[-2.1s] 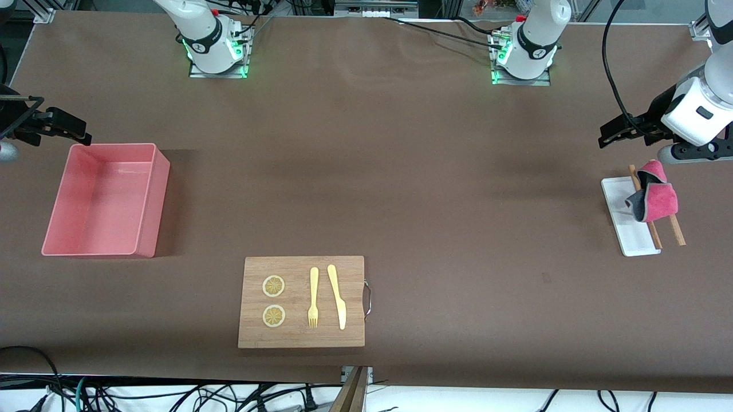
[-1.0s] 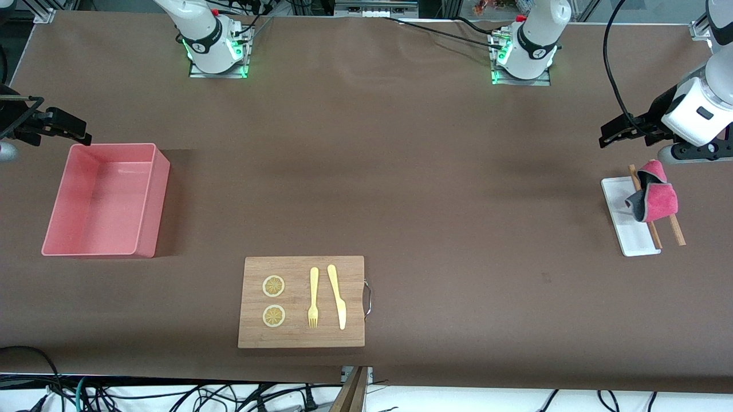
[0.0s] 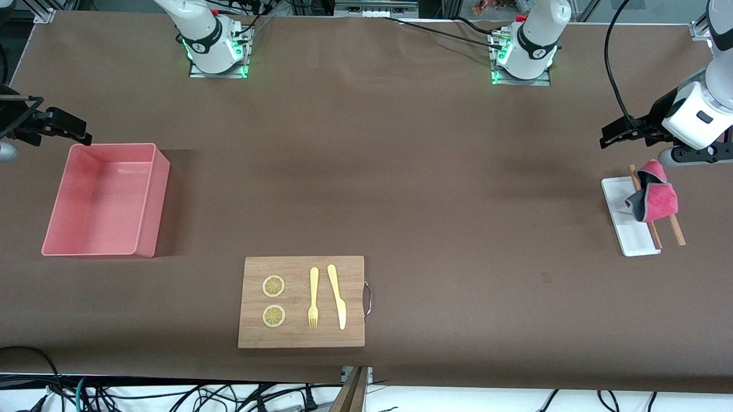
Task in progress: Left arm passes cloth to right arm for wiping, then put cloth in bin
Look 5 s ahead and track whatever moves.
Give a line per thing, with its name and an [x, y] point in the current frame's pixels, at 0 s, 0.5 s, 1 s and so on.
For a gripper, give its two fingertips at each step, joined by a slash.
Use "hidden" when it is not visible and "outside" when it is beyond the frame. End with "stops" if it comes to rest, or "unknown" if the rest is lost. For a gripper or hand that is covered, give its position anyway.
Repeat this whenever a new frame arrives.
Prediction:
robot's left gripper: [603, 144]/[645, 142] [607, 146]/[649, 143] [613, 147]/[656, 143] [614, 148]/[657, 144] [641, 156]/[681, 147] [658, 180]/[694, 170] [657, 188]/[691, 179] [654, 186]/[680, 178] [655, 181]/[665, 178] [660, 179]/[661, 179] [663, 175]/[663, 175]

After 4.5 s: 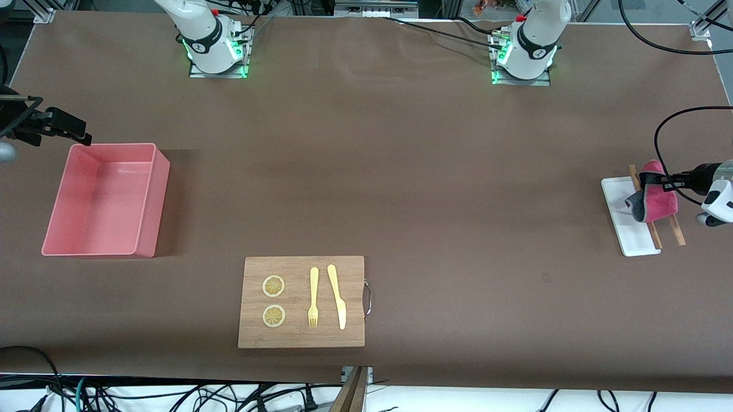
pink cloth: [653, 193] [651, 191] [650, 188] [596, 190] [507, 191] [377, 191] [337, 186] [302, 179] [297, 182] stops
robot's left gripper: [659, 180]/[662, 179] [662, 176]/[662, 175] [686, 166]/[687, 166] [657, 168]/[657, 168] [521, 162]/[522, 161] [385, 162]/[386, 162] [331, 151]/[331, 151] [289, 146]/[289, 145] [282, 149]/[282, 148] stops
robot's right gripper: [41, 142]/[87, 142] [41, 142]/[88, 142] [46, 146]/[92, 145] [75, 165]/[117, 164] [128, 183]/[164, 189] [197, 193]/[229, 207] [233, 203]/[260, 222] [252, 207]/[276, 229] [261, 219]/[282, 242] [273, 216]/[294, 239] [282, 212]/[301, 236]

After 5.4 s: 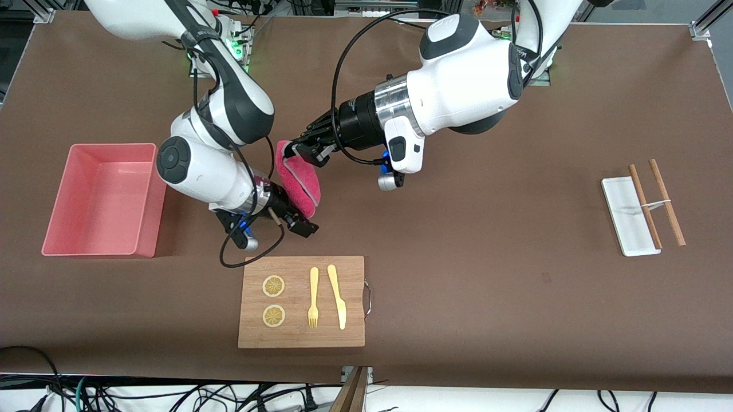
pink cloth: [298, 181] [301, 176] [300, 175] [300, 173] [298, 171] [298, 171] [303, 176] [316, 183] [327, 192] [308, 197] [253, 203]
robot's left gripper: [282, 150]/[283, 149] [283, 151]/[283, 150] [283, 151]/[283, 151] [283, 151]/[283, 151] [283, 152]/[283, 151] [283, 152]/[283, 152] [287, 170]/[296, 151] [355, 209]/[363, 169] [456, 172]/[479, 144] [524, 114]/[565, 100] [583, 104]/[625, 92]
robot's right gripper: [295, 206]/[314, 229] [294, 182]/[318, 204] [290, 172]/[315, 194] [287, 158]/[312, 180] [293, 158]/[299, 165] [295, 161]/[296, 162] [297, 160]/[298, 161] [311, 165]/[312, 165] [311, 179]/[311, 180] [278, 195]/[279, 195] [215, 202]/[215, 202]

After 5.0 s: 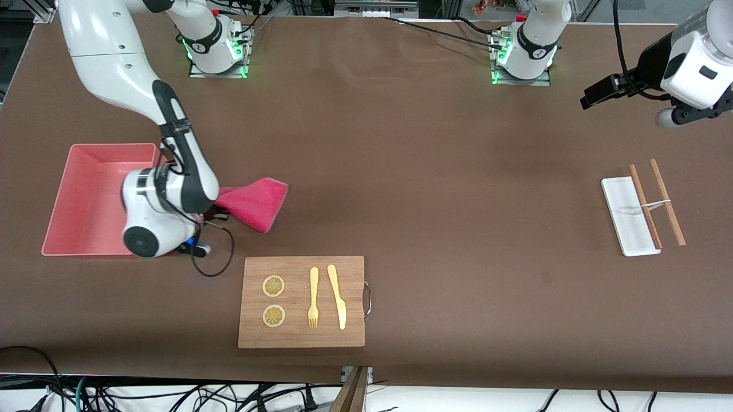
pink cloth: [257, 203] [204, 204] [200, 215] [239, 220] [295, 213] [340, 206] [318, 206] [270, 206] [225, 207] [162, 199] [83, 176]
robot's left gripper: [582, 103]/[624, 91] [582, 117]/[623, 107] [606, 120]/[647, 111] [607, 141]/[649, 135] [608, 141]/[651, 136] [609, 140]/[652, 136] [626, 139]/[671, 138] [622, 139]/[667, 139] stops
robot's right gripper: [219, 202]/[219, 202] [164, 204]/[165, 204] [176, 212]/[177, 212] [239, 210]/[240, 211] [303, 206]/[304, 206] [336, 198]/[336, 198] [291, 196]/[292, 197] [232, 205]/[233, 205] [185, 210]/[186, 210] [137, 189]/[138, 189] [59, 166]/[60, 166]

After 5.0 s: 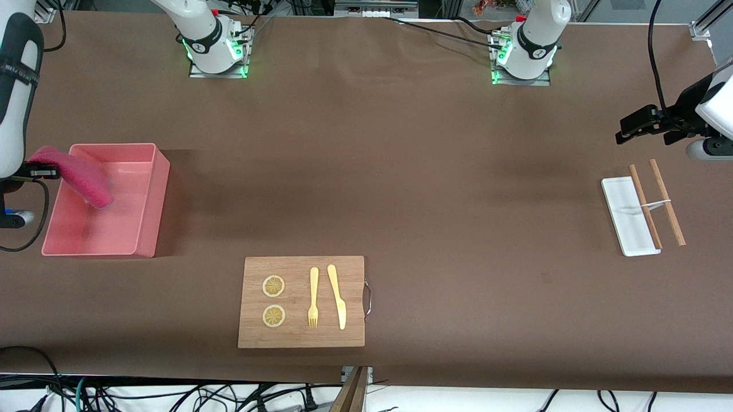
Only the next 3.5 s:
pink cloth: [76, 174] [105, 182] [120, 195] [118, 196] [117, 196] [116, 198] [117, 212] [117, 214]
robot's right gripper: [57, 166]/[58, 166] [78, 175]/[78, 175] [94, 191]/[96, 191] [61, 202]/[89, 202] [30, 179]/[73, 176] [24, 161]/[72, 152] [26, 149]/[76, 142] [49, 126]/[98, 126]

